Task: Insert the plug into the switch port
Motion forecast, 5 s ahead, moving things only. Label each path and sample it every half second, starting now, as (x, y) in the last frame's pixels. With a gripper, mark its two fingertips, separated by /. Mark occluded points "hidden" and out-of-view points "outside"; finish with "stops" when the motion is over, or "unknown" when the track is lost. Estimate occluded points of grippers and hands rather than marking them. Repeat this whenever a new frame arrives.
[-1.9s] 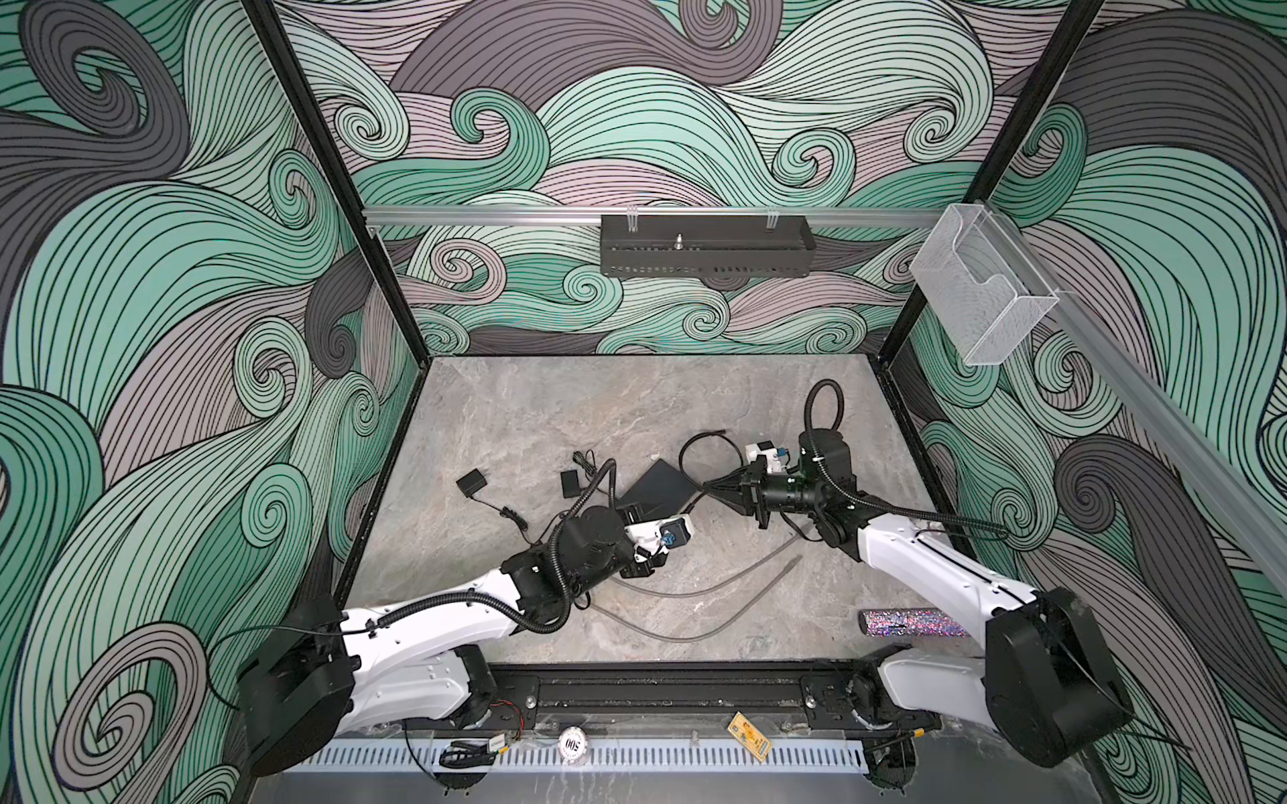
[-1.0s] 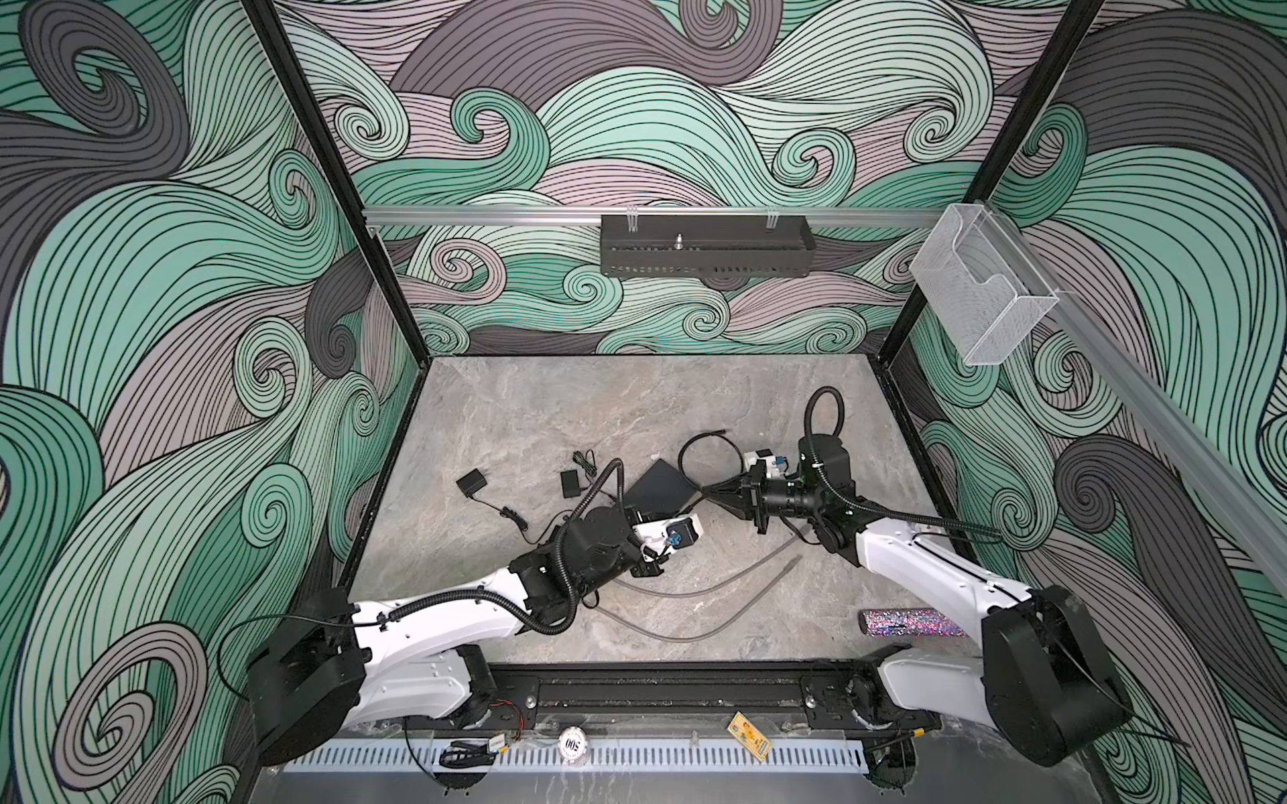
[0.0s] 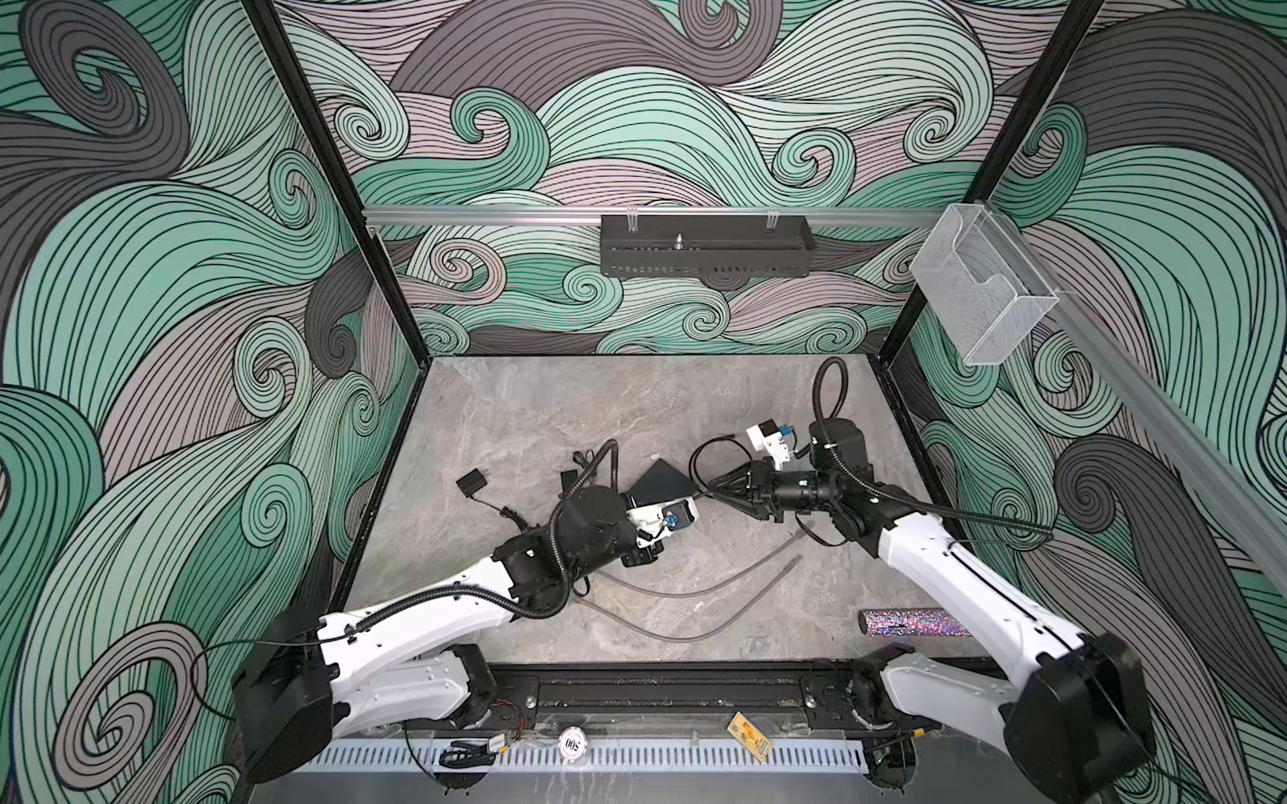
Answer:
black cable with plug: (722, 470) (723, 506) (723, 542) (724, 559) (722, 559) (722, 557) (721, 551) (720, 547) (721, 550) (722, 553) (726, 543)
robot's left gripper: (669, 504)/(672, 510) (654, 532)/(655, 538) (660, 558)/(660, 564) (664, 560)/(664, 566) (665, 561)/(664, 568) (663, 563)/(663, 569) (663, 562)/(663, 568) (663, 561)/(663, 567) (664, 562)/(663, 568) (665, 562)/(664, 568) (665, 542)/(663, 583)
robot's right gripper: (708, 486)/(713, 494) (714, 532)/(721, 525) (690, 576)/(692, 554) (677, 569)/(677, 557) (675, 576)/(675, 561) (674, 573)/(674, 560) (681, 585)/(682, 570) (678, 579)/(679, 564) (675, 574)/(676, 562) stops

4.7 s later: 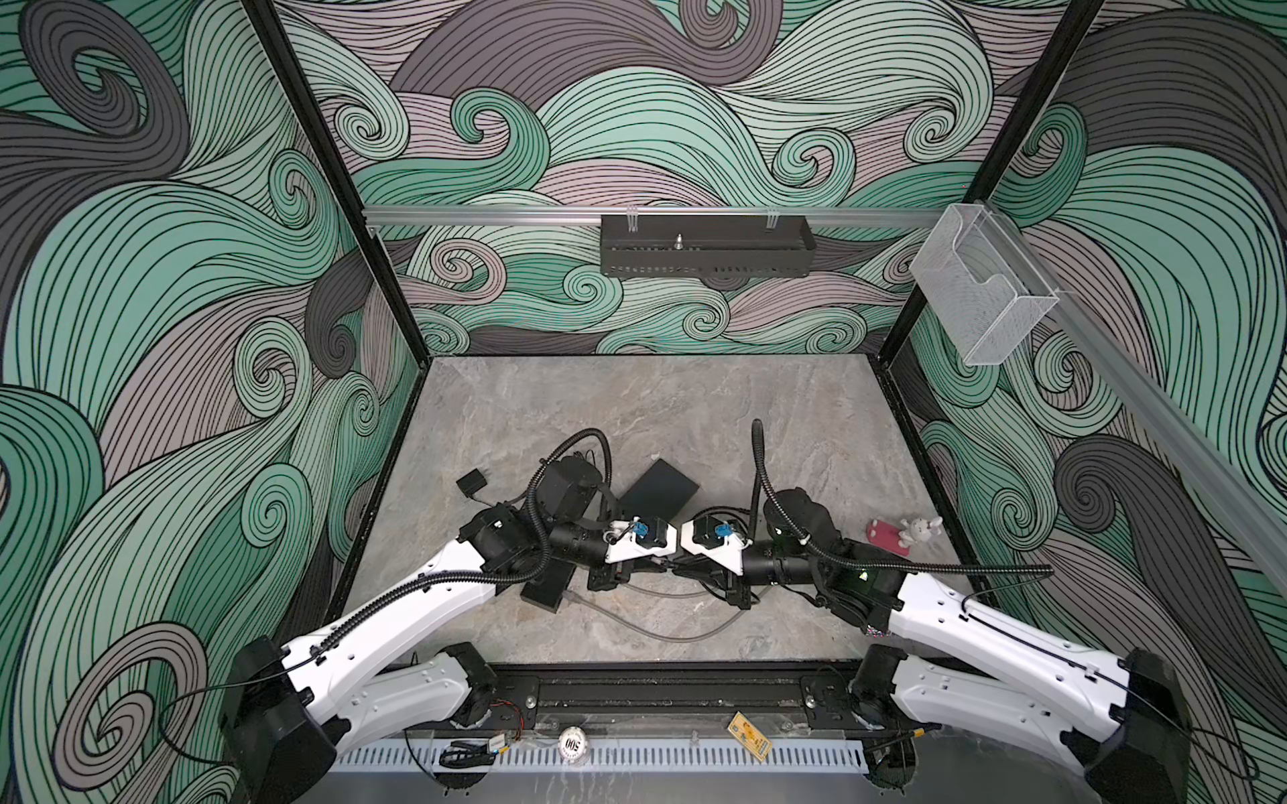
black cable with plug: (722, 553) (729, 537) (758, 515) (783, 503) (777, 511) stops
robot's left gripper: (665, 562)/(664, 568) (648, 503)/(658, 551) (619, 464)/(646, 498) (615, 462)/(636, 471) (617, 476)/(638, 477) (621, 486)/(639, 487) (624, 493)/(640, 493) (621, 493)/(644, 494) (625, 479)/(646, 480) (630, 491)/(649, 493) (629, 489)/(648, 490)
robot's right gripper: (673, 571)/(674, 565) (678, 547)/(679, 543) (745, 380)/(747, 378) (712, 513)/(713, 510) (691, 524)/(692, 523) (685, 549)/(686, 547) (682, 541)/(684, 539) stops

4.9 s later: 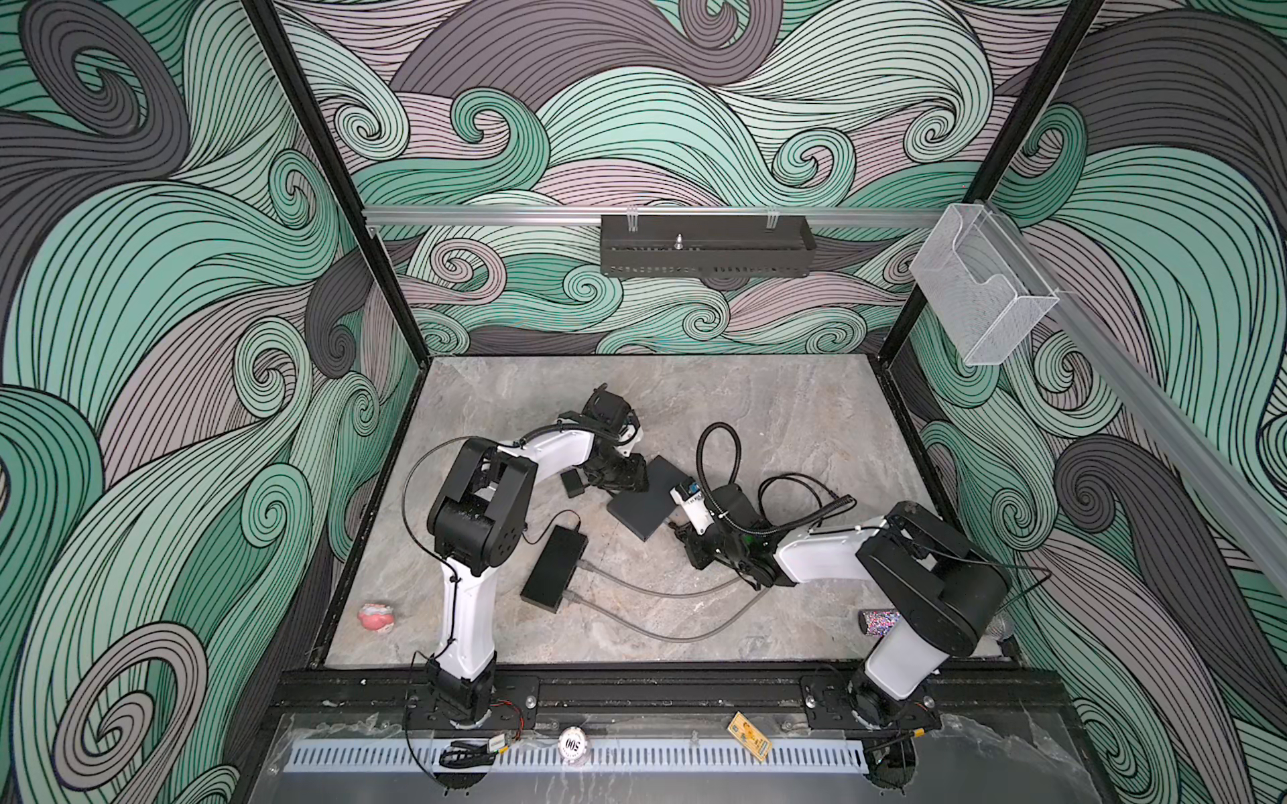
robot's right gripper: (679, 533)/(681, 531) (678, 532)/(680, 530) (676, 533)/(678, 532) (677, 533)/(679, 532) (674, 530)/(676, 528) (677, 525)/(679, 524) (673, 516)/(675, 514) (667, 504)/(668, 502) (667, 505)/(668, 503) (668, 505)/(669, 504) (674, 511)/(678, 507)

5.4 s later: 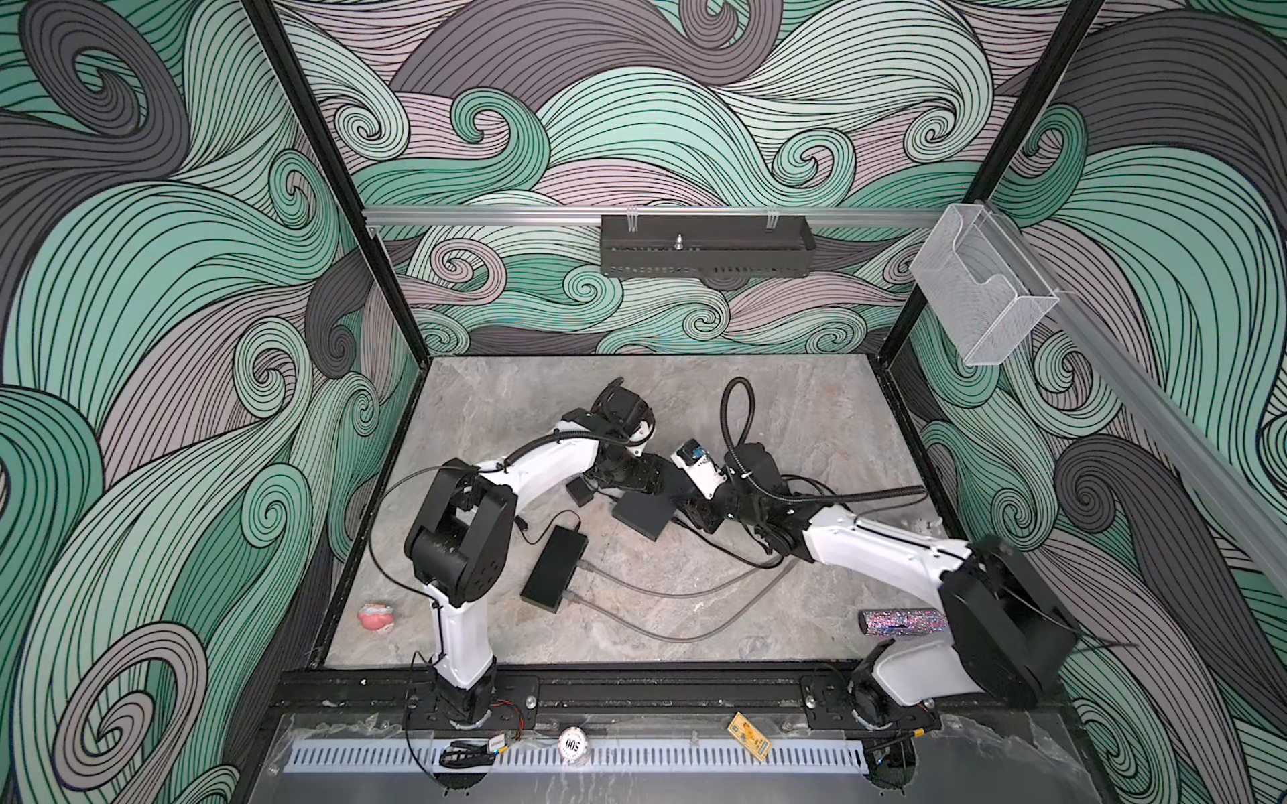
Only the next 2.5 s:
robot's left gripper: (630, 484)/(662, 490) (642, 533)/(670, 549) (634, 524)/(659, 541) (629, 513)/(655, 529) (556, 473)/(606, 479) (496, 475)/(549, 476)
robot's right gripper: (670, 500)/(686, 481) (701, 527)/(715, 517) (703, 549)/(708, 546) (703, 551)/(716, 544) (782, 484)/(836, 477) (783, 489)/(834, 481)

